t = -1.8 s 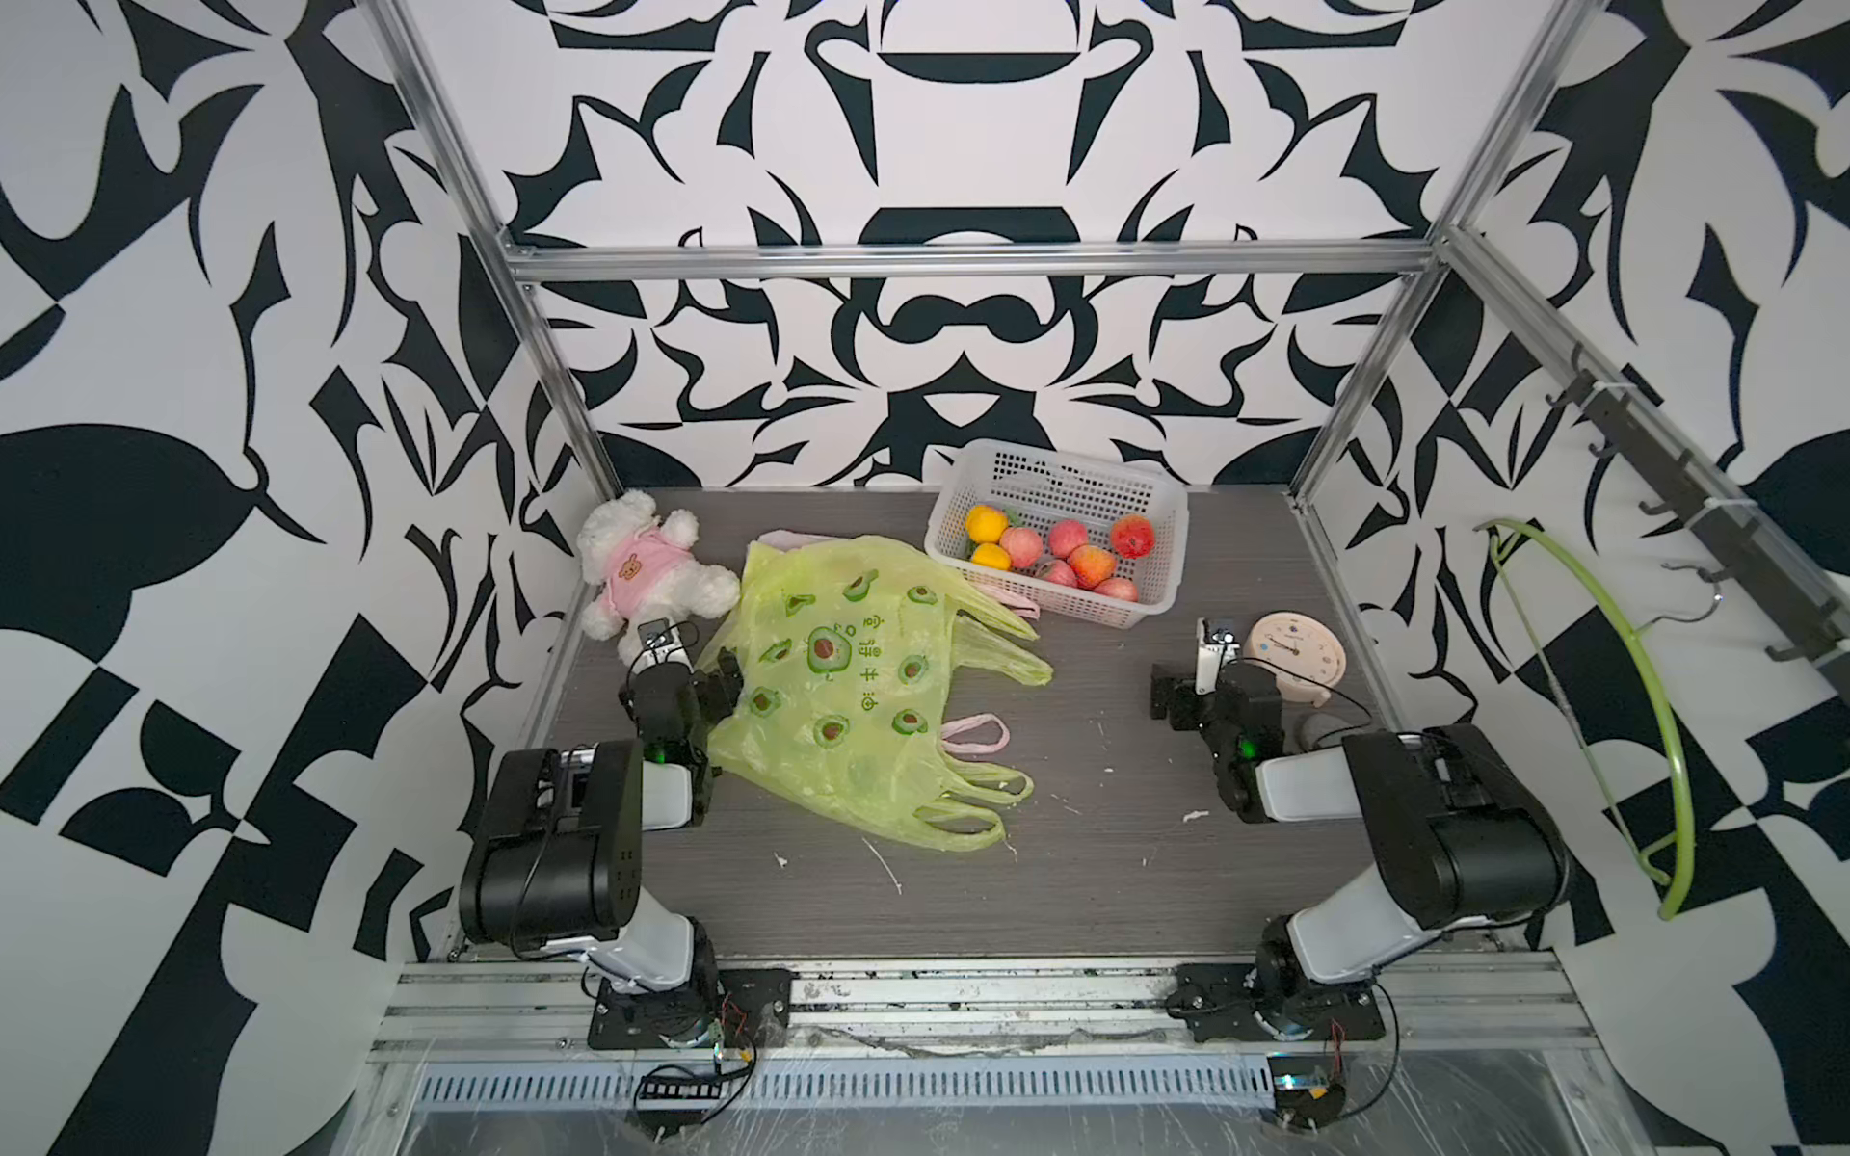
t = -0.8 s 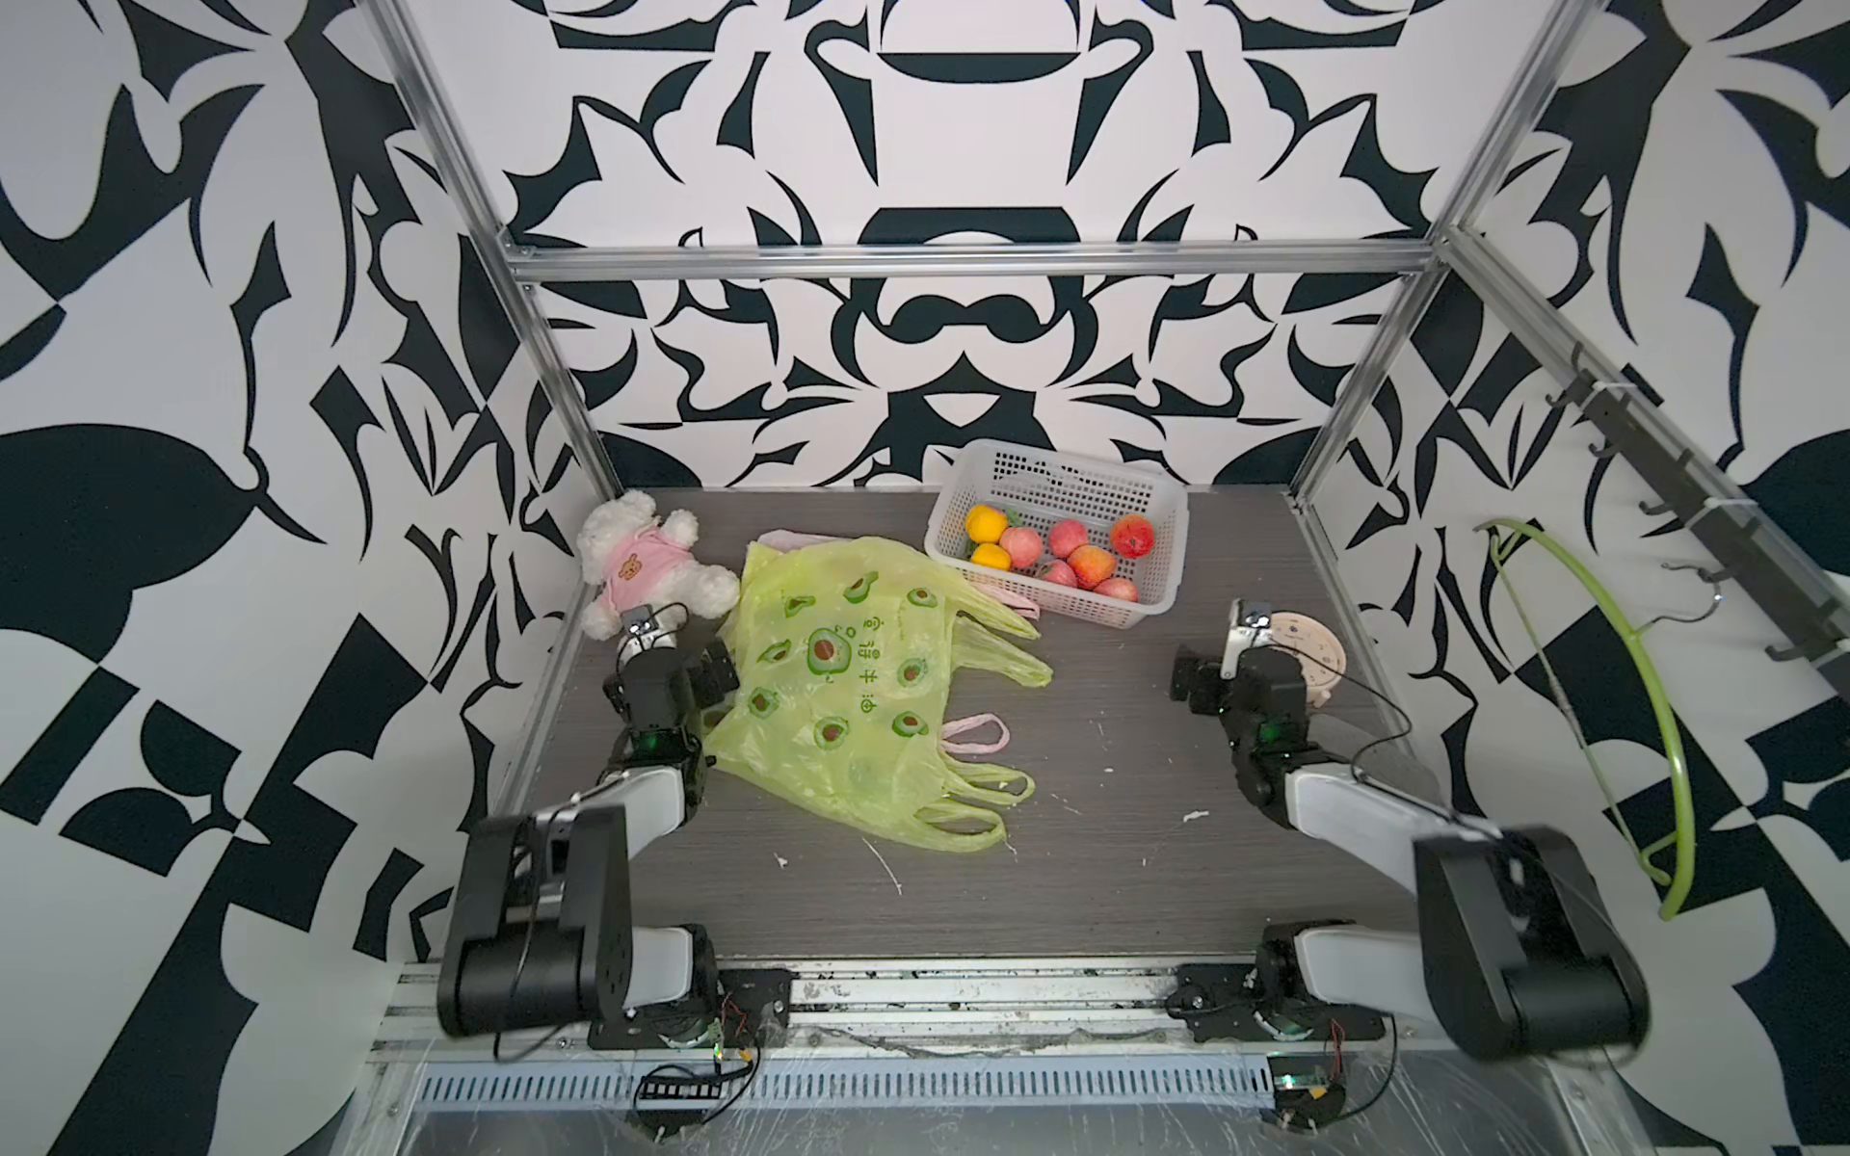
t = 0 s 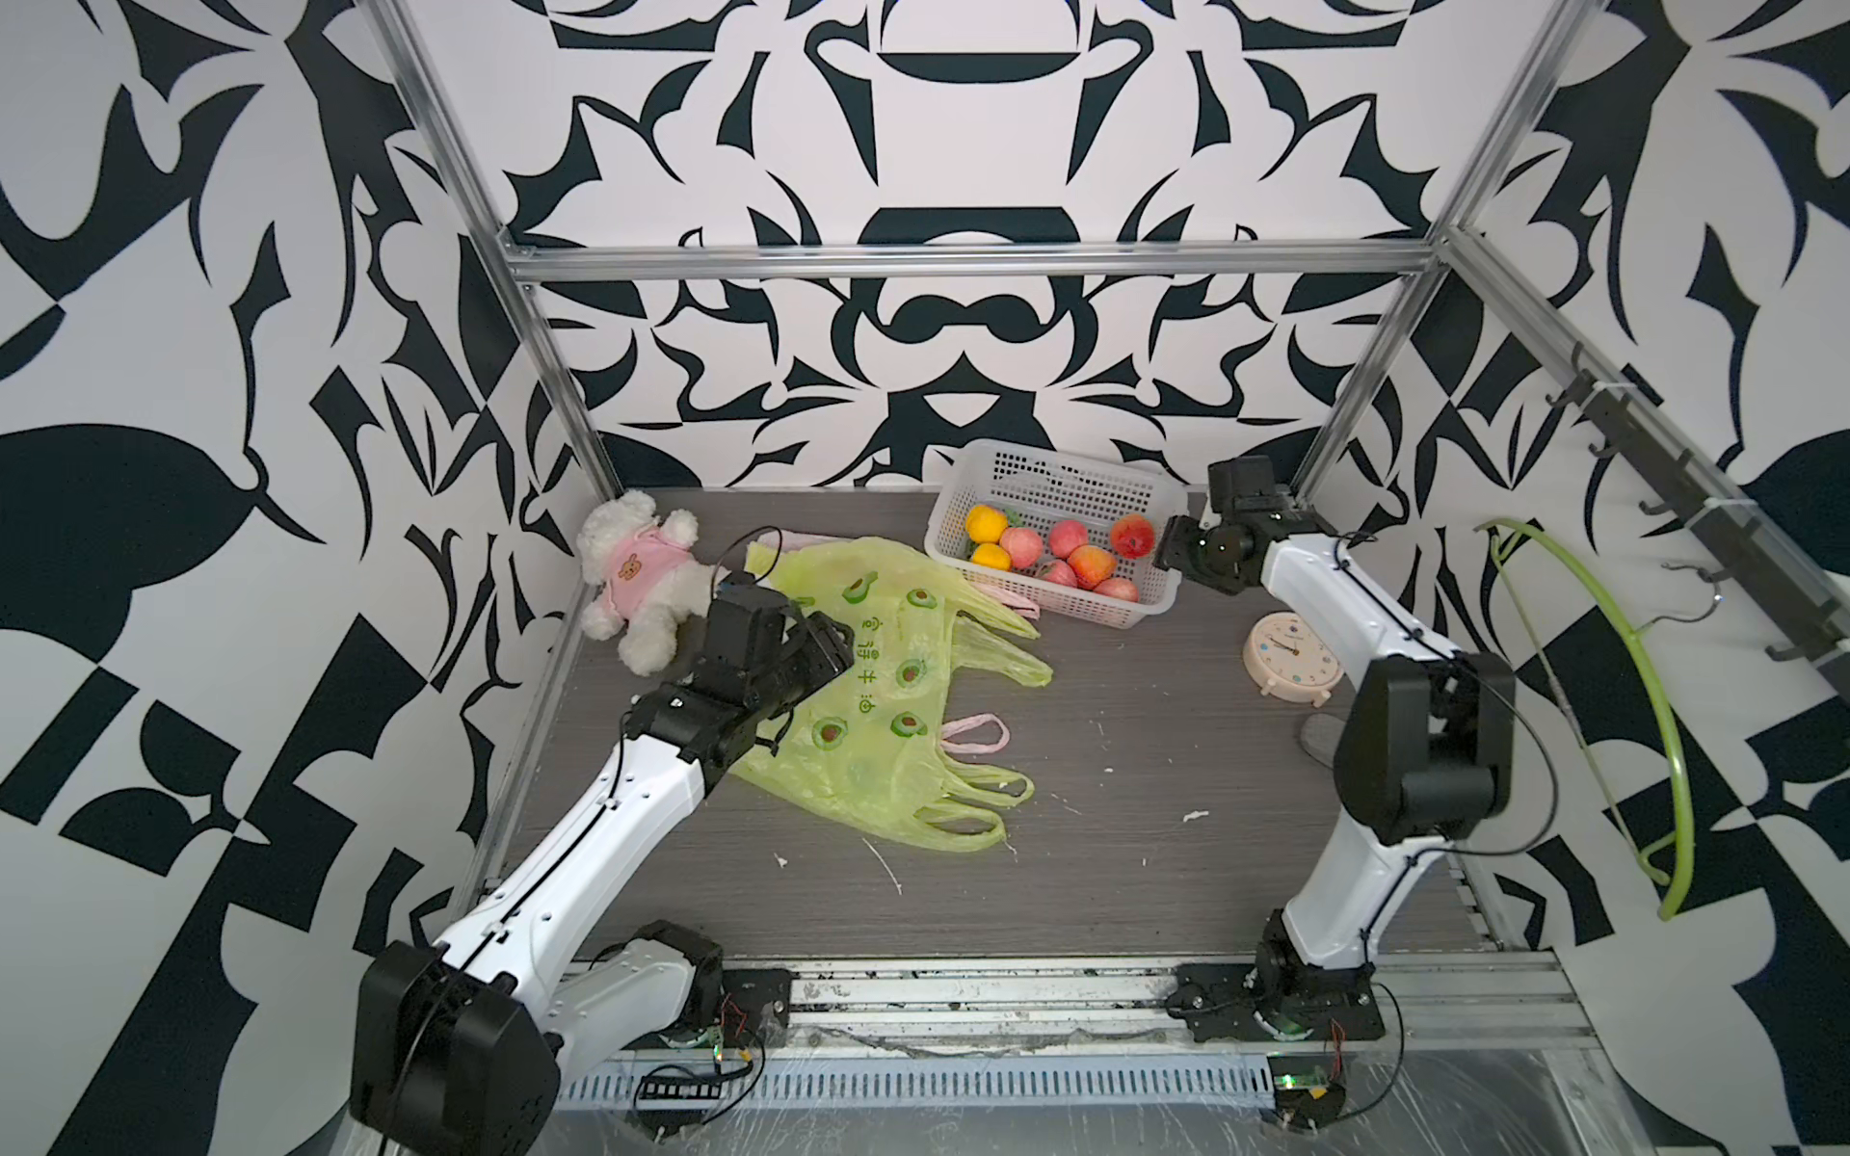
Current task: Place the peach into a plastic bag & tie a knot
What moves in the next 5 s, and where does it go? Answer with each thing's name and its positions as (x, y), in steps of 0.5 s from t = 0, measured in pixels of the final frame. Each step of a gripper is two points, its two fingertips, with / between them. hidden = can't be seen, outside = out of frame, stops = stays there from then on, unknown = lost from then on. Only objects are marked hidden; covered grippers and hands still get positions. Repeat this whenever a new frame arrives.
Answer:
white plastic basket: (1058, 532) (1061, 535) (1121, 575) (1109, 615) (1108, 640) (1129, 631) stops
green avocado-print plastic bag: (847, 682) (847, 682) (847, 682) (830, 705) (822, 717) (833, 704) (841, 691) (841, 694) (840, 696) (832, 696) (823, 698)
spare green avocado-print bag: (847, 694) (847, 694) (847, 694) (828, 716) (818, 728) (827, 717) (832, 705) (832, 708) (832, 711) stops
pink plastic bag: (882, 630) (882, 630) (882, 630) (863, 653) (853, 665) (863, 655) stops
orange-red peach: (1093, 564) (1096, 566) (1145, 598) (1110, 657) (1092, 694) (1109, 682) (1130, 668) stops
pink peach: (1058, 578) (1061, 581) (1081, 601) (1055, 639) (1042, 662) (1063, 649) (1084, 636) stops
pink peach: (1067, 538) (1069, 538) (1145, 569) (1122, 613) (1113, 641) (1138, 633) (1165, 624) stops
pink peach: (1020, 546) (1026, 549) (1101, 575) (1077, 610) (1067, 631) (1091, 620) (1116, 610) stops
pink peach: (1116, 592) (1116, 595) (1156, 642) (1137, 697) (1126, 732) (1138, 722) (1153, 711) stops
red-yellow peach: (1133, 538) (1136, 540) (1191, 581) (1161, 643) (1145, 682) (1159, 671) (1182, 668) (1182, 668) (1182, 668) hidden hidden
yellow fruit: (986, 523) (991, 523) (1069, 546) (1047, 579) (1040, 598) (1064, 588) (1081, 578) stops
yellow fruit: (989, 561) (991, 561) (1044, 572) (1021, 605) (1012, 623) (1033, 612) (1052, 604) stops
left gripper: (827, 618)/(850, 647) (876, 616)/(896, 642) (914, 590)/(931, 616) (946, 605)/(960, 631) (979, 604)/(991, 630) (1007, 574)/(1018, 599) (1020, 561)/(1032, 584) (961, 617)/(977, 627) (921, 668)/(942, 668) (961, 699)/(981, 701) (961, 718)/(978, 722)
right gripper: (1165, 532)/(1162, 561) (1165, 546)/(1162, 566) (1208, 616)/(1211, 633) (1196, 671)/(1199, 688) (1195, 664)/(1195, 683) (1207, 586)/(1205, 607) (1208, 627)/(1214, 644) (1168, 629)/(1177, 654) (1132, 633)/(1144, 664) (1110, 647)/(1128, 675) (1101, 653)/(1121, 679)

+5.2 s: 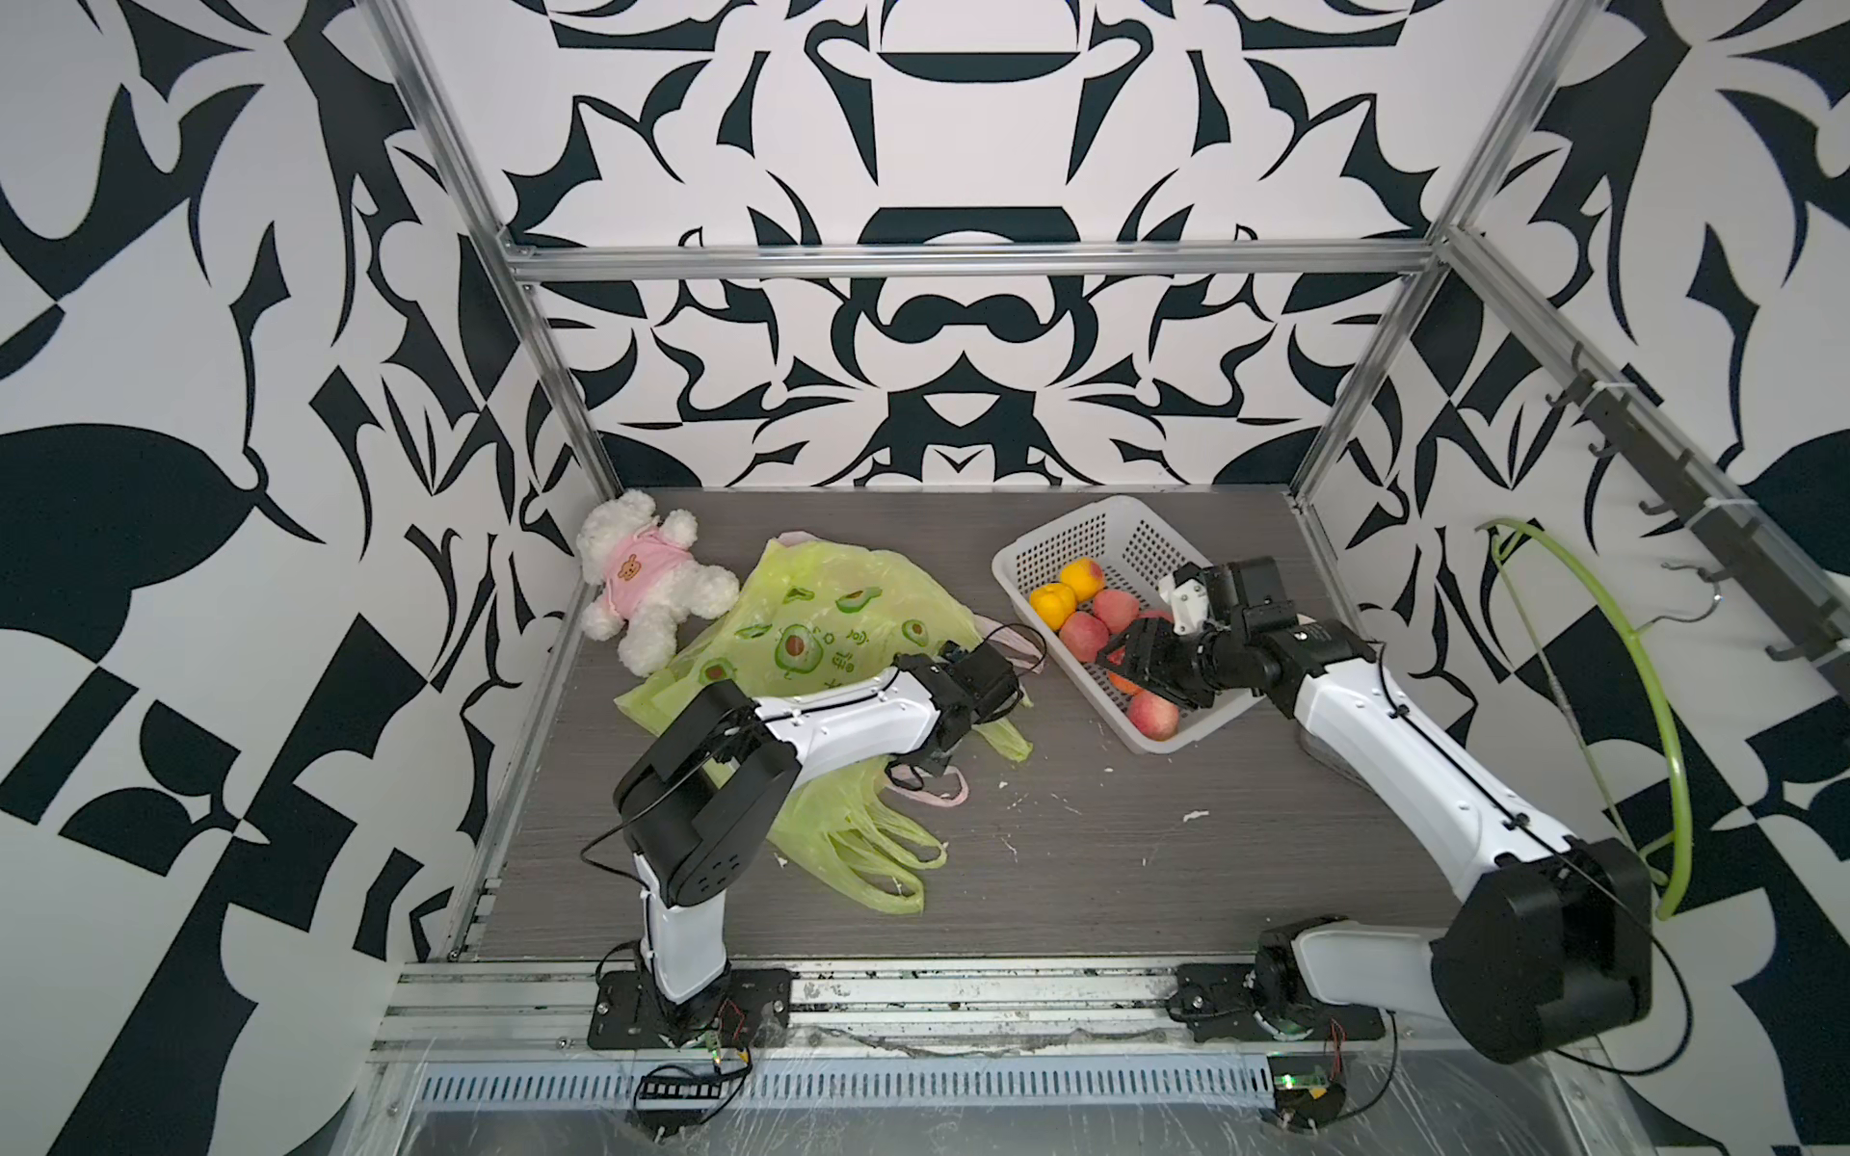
green avocado-print plastic bag: (818, 699) (832, 696) (843, 707) (853, 717) (868, 722) (882, 716) (882, 715) (884, 718) (884, 722) stops
orange-red peach: (1130, 668) (1130, 668) (1130, 668) (1130, 668) (1130, 668) (1130, 668) (1130, 666) (1128, 661) (1060, 678) (947, 710) (899, 734)
left gripper: (951, 722)/(966, 728) (887, 702)/(899, 705) (887, 668)/(895, 673) (887, 633)/(890, 642) (895, 640)/(898, 649) (919, 626)/(922, 633) (921, 640)/(923, 646) stops
right gripper: (1101, 653)/(1121, 679) (1046, 656)/(1058, 673) (987, 652)/(1000, 669) (928, 647)/(942, 665) (1053, 596)/(1064, 618) (1123, 614)/(1130, 642) (1115, 634)/(1125, 665) (1114, 637)/(1127, 665) (1057, 639)/(1074, 672) (965, 639)/(986, 683) (979, 623)/(994, 665)

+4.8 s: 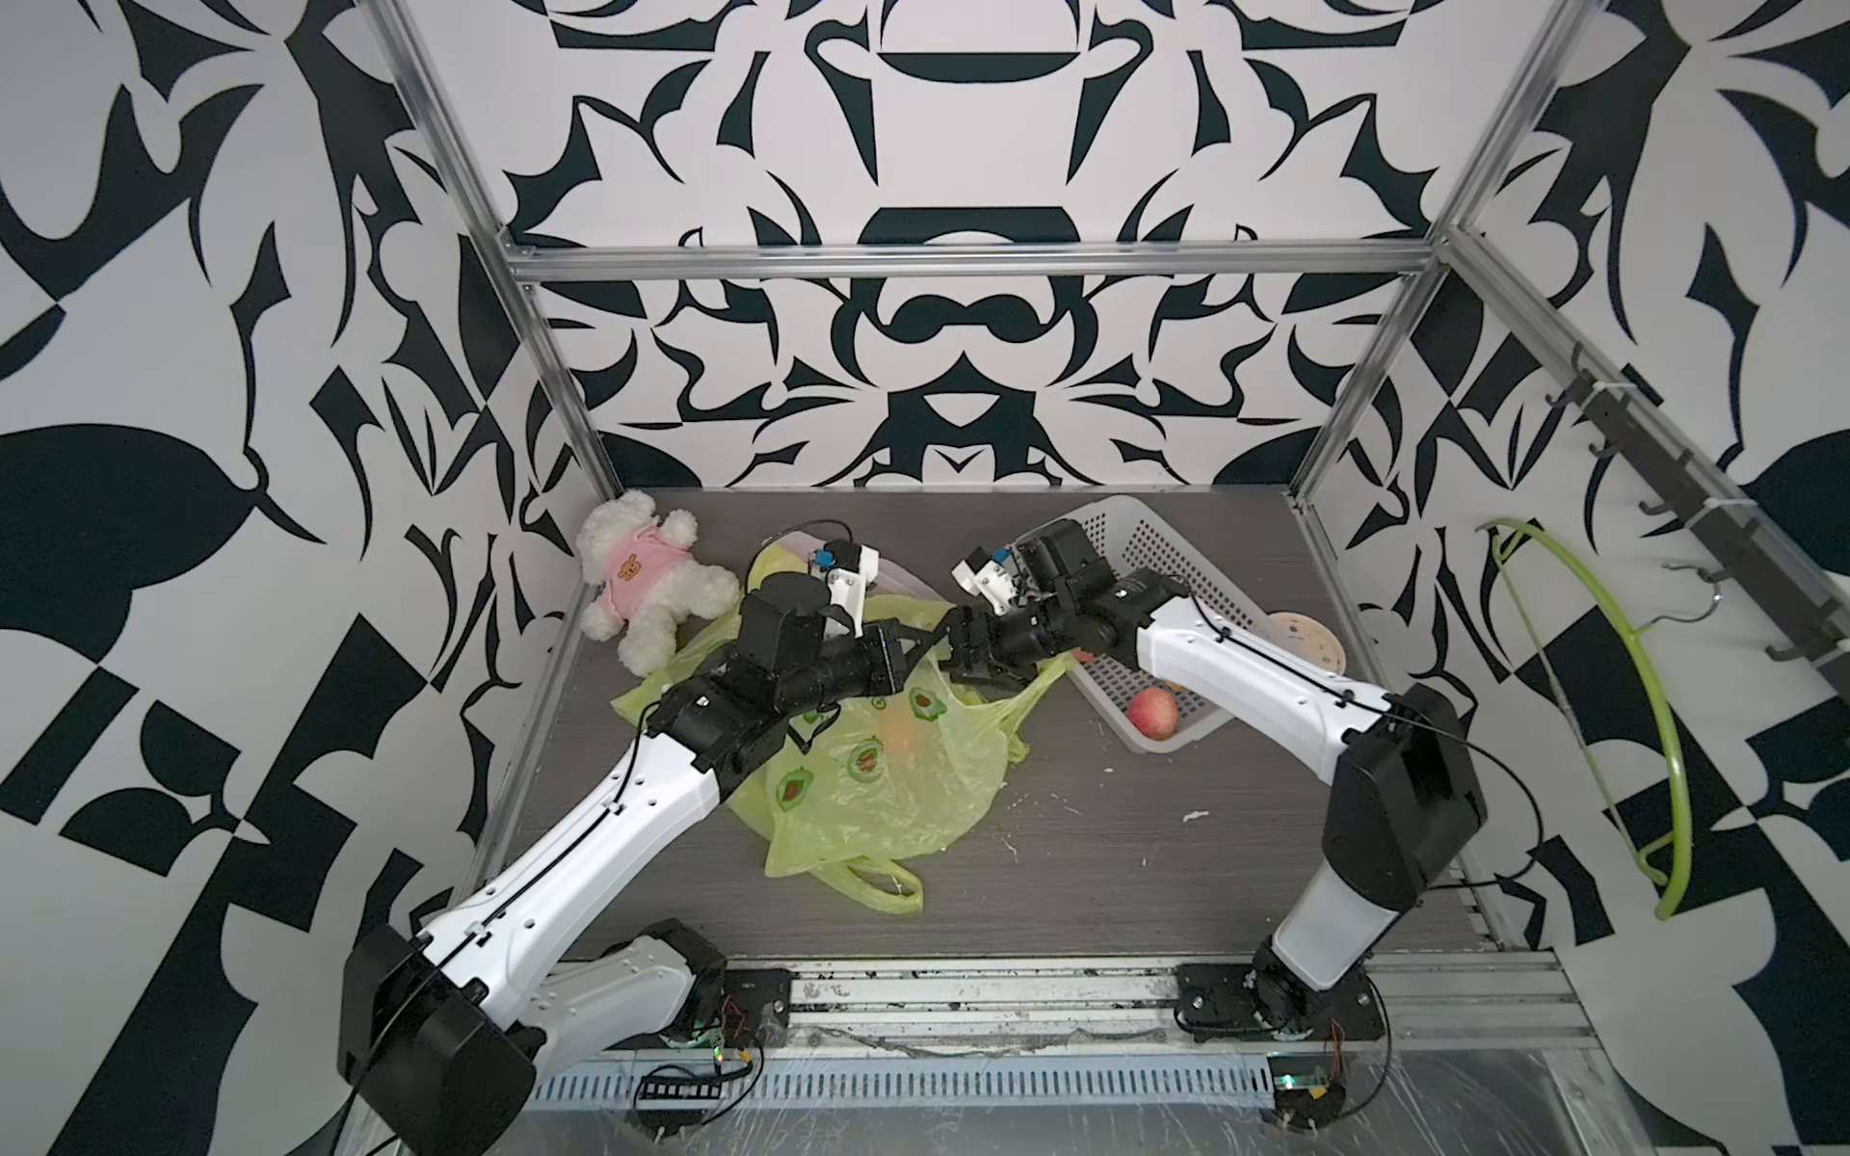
orange-red peach: (899, 731) (899, 740) (899, 743) (899, 743) (896, 755) (892, 774) stops
pink peach: (1084, 636) (1084, 636) (1084, 636) (1080, 634) (1021, 673) (936, 732) (896, 760) stops
pink peach: hidden (1153, 630) (1153, 630) (1153, 630) hidden hidden (1153, 630) (1153, 630) (1156, 630) (1133, 623) (1071, 626)
right gripper: (936, 630)/(954, 676) (1064, 608)/(1075, 642) (1090, 609)/(1108, 640) (1075, 615)/(1100, 644) (1029, 630)/(1053, 663) (964, 652)/(986, 692) (1040, 614)/(1057, 648) (1117, 595)/(1131, 624) (1128, 607)/(1146, 634) (1107, 609)/(1126, 636) (1055, 615)/(1072, 643)

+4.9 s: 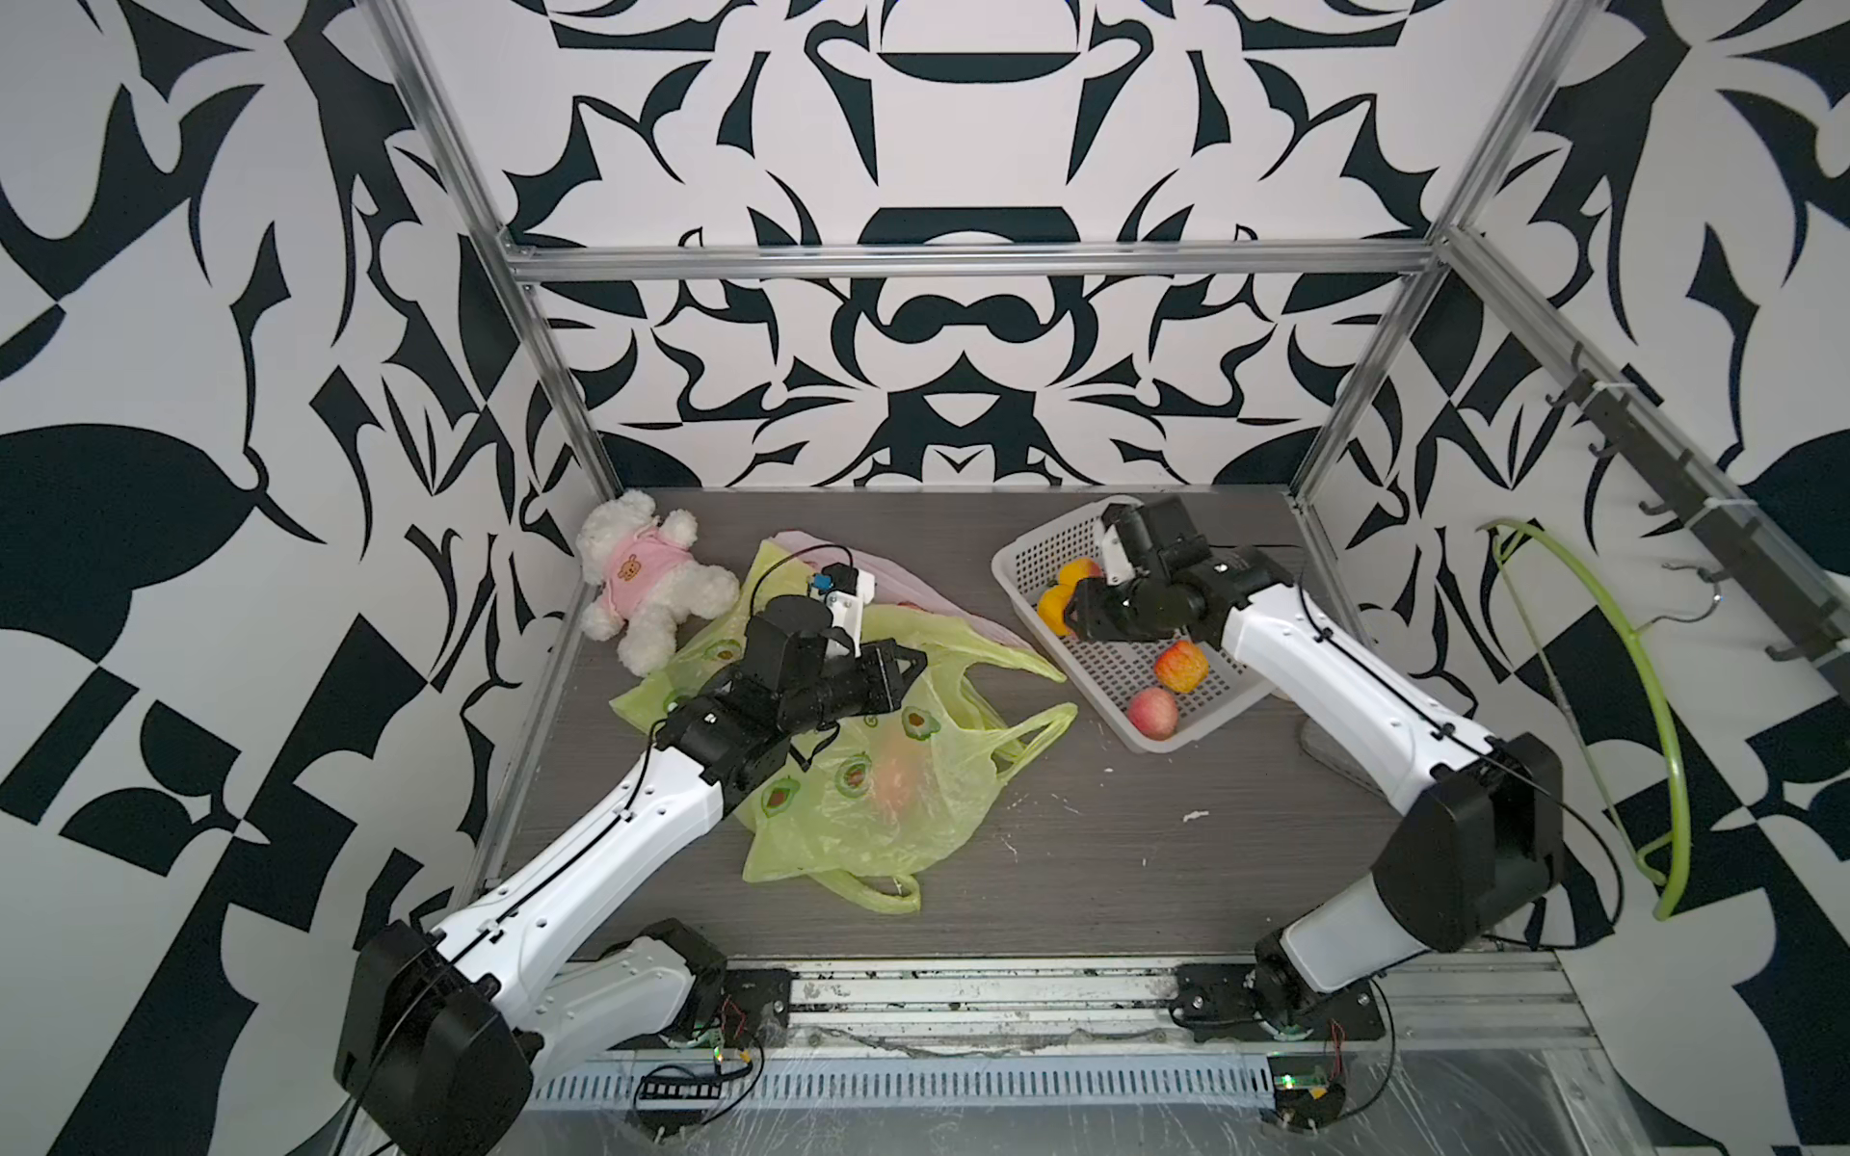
orange-red peach: (890, 783) (890, 785) (890, 788) (890, 789) (890, 789) (890, 789) (890, 789) (874, 770) (865, 768) stops
pink peach: (896, 760) (895, 762) (894, 765) (893, 766) (893, 766) (893, 766) (893, 766) (868, 752) (856, 750) stops
pink peach: (1093, 613) (1010, 664) (928, 715) (879, 746) (879, 746) (879, 746) (879, 746) (860, 739) (851, 738) stops
right gripper: (1067, 607)/(1084, 636) (1021, 637)/(1039, 664) (975, 667)/(995, 691) (965, 691)/(985, 714) (1007, 705)/(1027, 730) (1022, 704)/(1046, 732) (1031, 704)/(1044, 719) (959, 624)/(965, 633) (928, 602)/(934, 611) (913, 598)/(921, 609) (899, 595)/(908, 607)

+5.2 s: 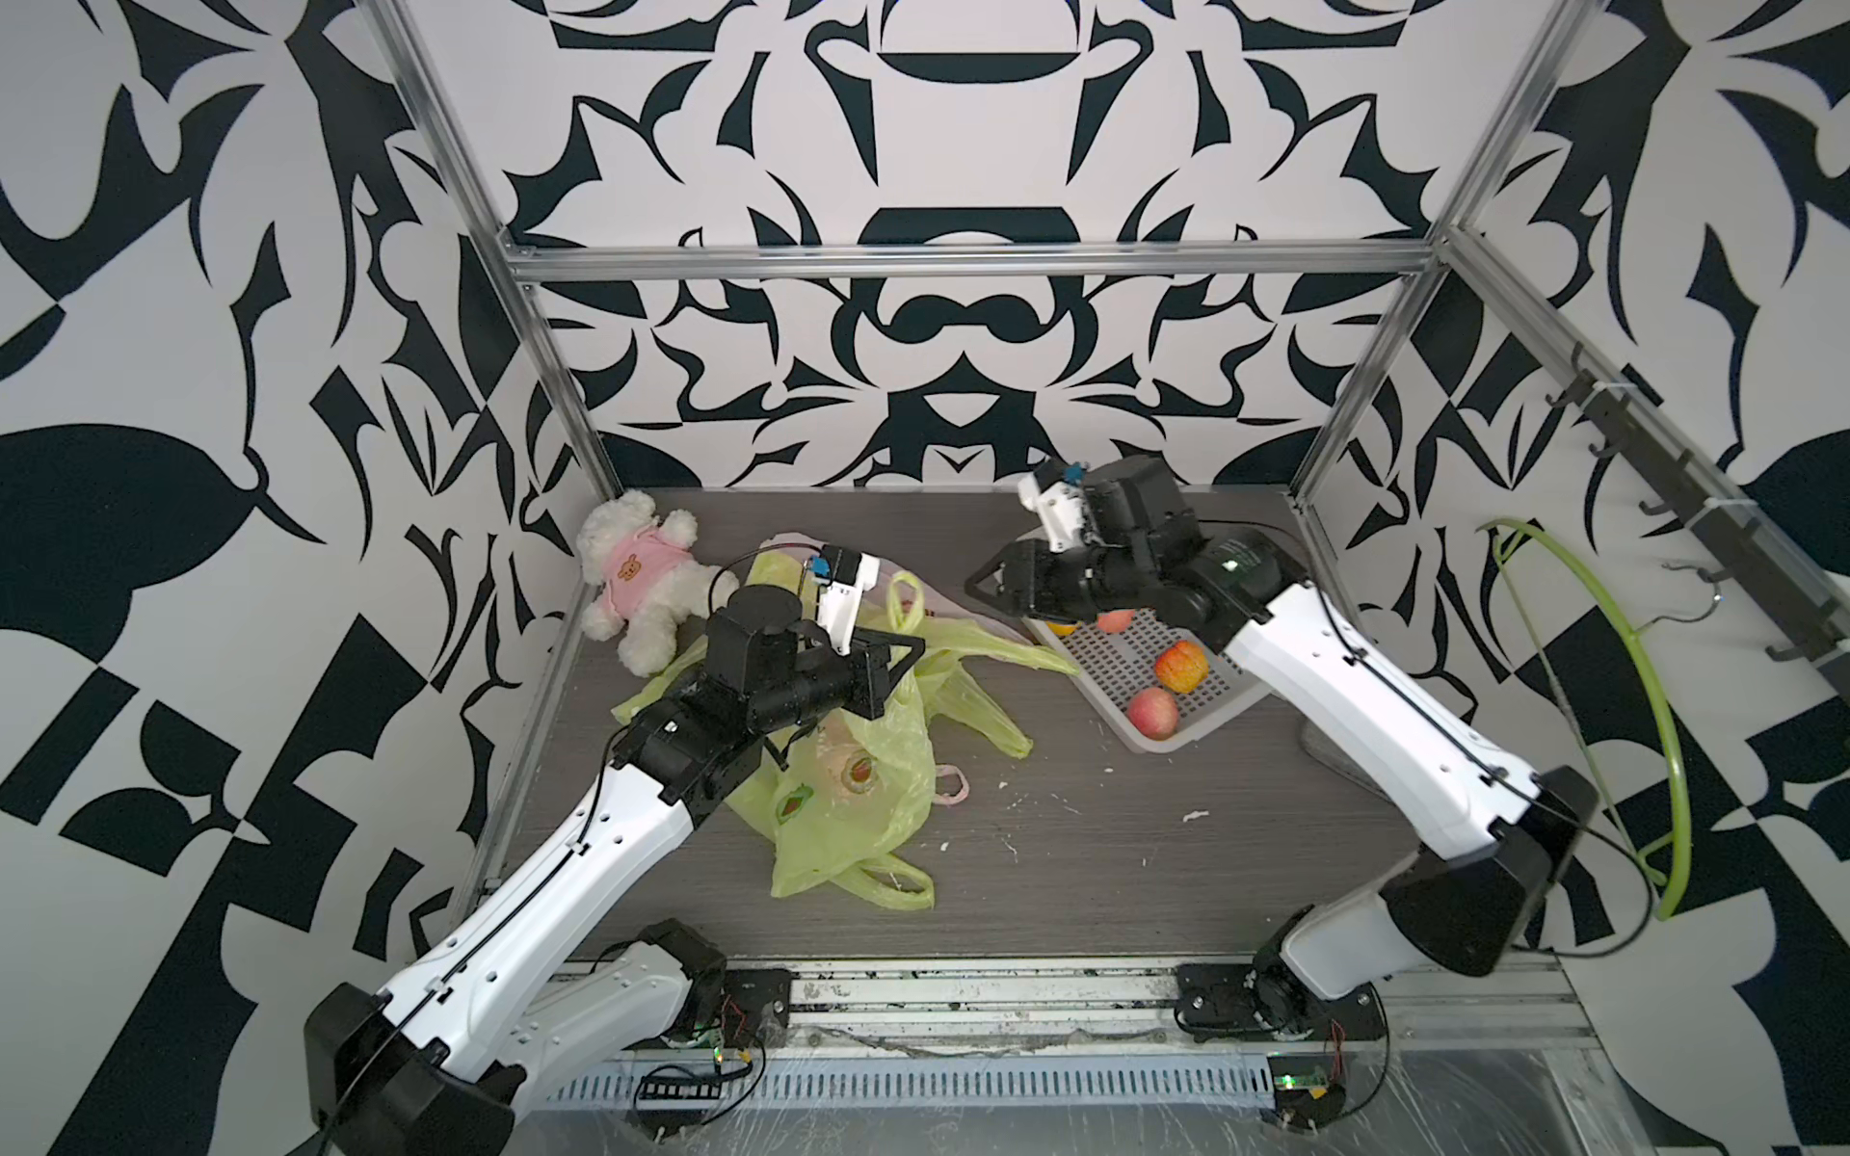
green avocado-print plastic bag: (864, 749) (859, 737) (859, 737) (874, 727) (936, 702) (948, 717) stops
orange-red peach: (850, 772) (827, 766) (818, 766) (852, 754) (997, 728) (983, 772) (1000, 769) stops
pink peach: (841, 754) (824, 749) (821, 746) (856, 731) (1009, 694) (1009, 737) stops
pink peach: (838, 740) (821, 737) (818, 737) (846, 732) (965, 731) (951, 775) stops
left gripper: (922, 642)/(922, 650) (893, 624)/(893, 633) (893, 624)/(893, 633) (879, 617)/(879, 625) (842, 585)/(842, 594) (873, 578)/(873, 587) (896, 575)/(896, 584) (916, 581)/(916, 587) (921, 583)/(921, 589) (916, 568)/(916, 582) (877, 550)/(874, 580)
right gripper: (966, 581)/(983, 604) (1032, 627)/(1049, 653) (1017, 613)/(1029, 630) (1038, 592)/(1044, 601) (1088, 545)/(1095, 554) (1052, 598)/(1061, 610) (1032, 497)/(1049, 523) (902, 523)/(922, 543) (897, 518)/(910, 531) (902, 515)/(910, 525) (885, 512)/(891, 521)

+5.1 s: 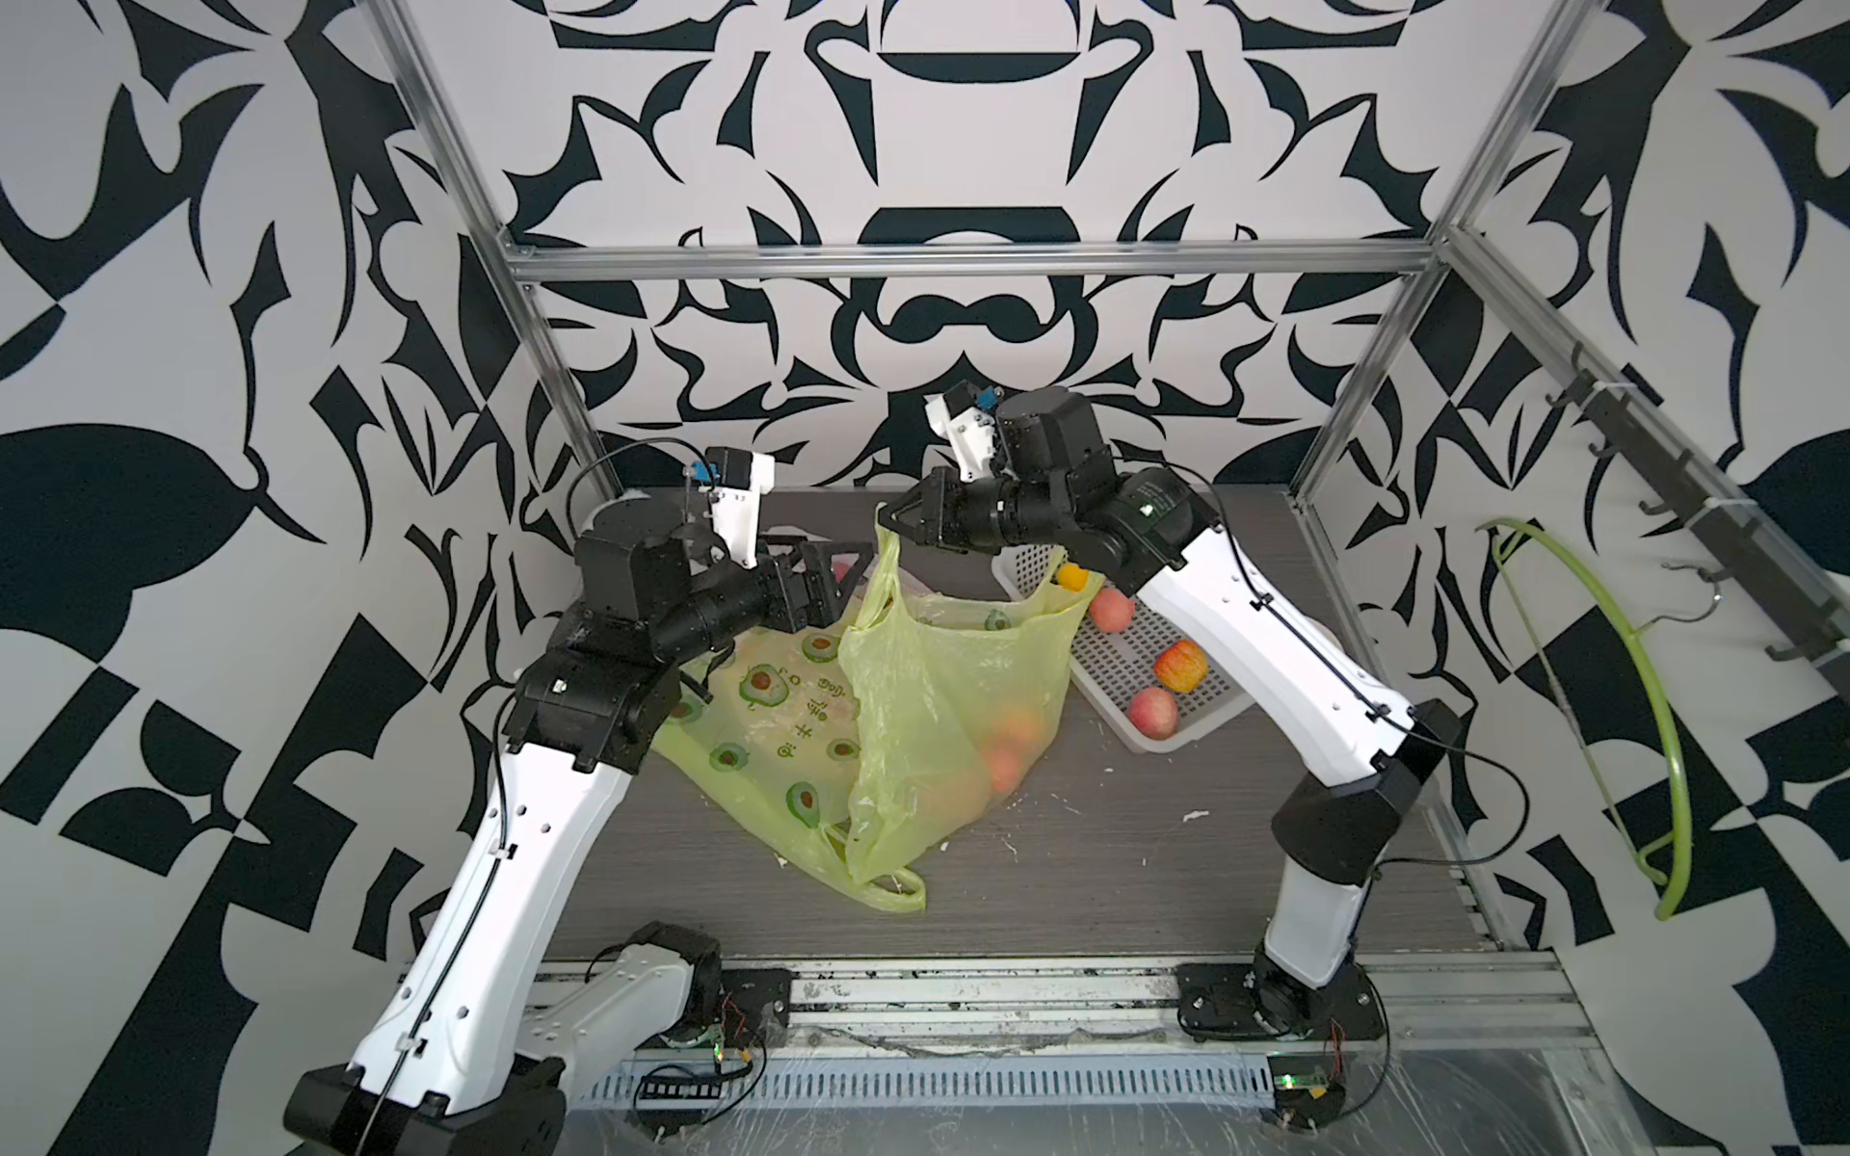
left gripper: (864, 546)/(861, 581) (874, 561)/(873, 595) (874, 565)/(880, 581) (882, 575)/(890, 581) (893, 581)/(902, 587) (899, 581)/(908, 587) (905, 584)/(914, 590) (922, 593)/(930, 600) (943, 601)/(948, 609) (951, 607)/(957, 616) (959, 613)/(965, 622)
right gripper: (879, 512)/(884, 520) (864, 507)/(870, 518) (874, 518)/(883, 539) (902, 503)/(916, 532) (1084, 477)/(1099, 514) (1041, 512)/(1055, 540) (1048, 516)/(1057, 538) (1005, 543)/(1013, 557) (941, 576)/(950, 587) stops

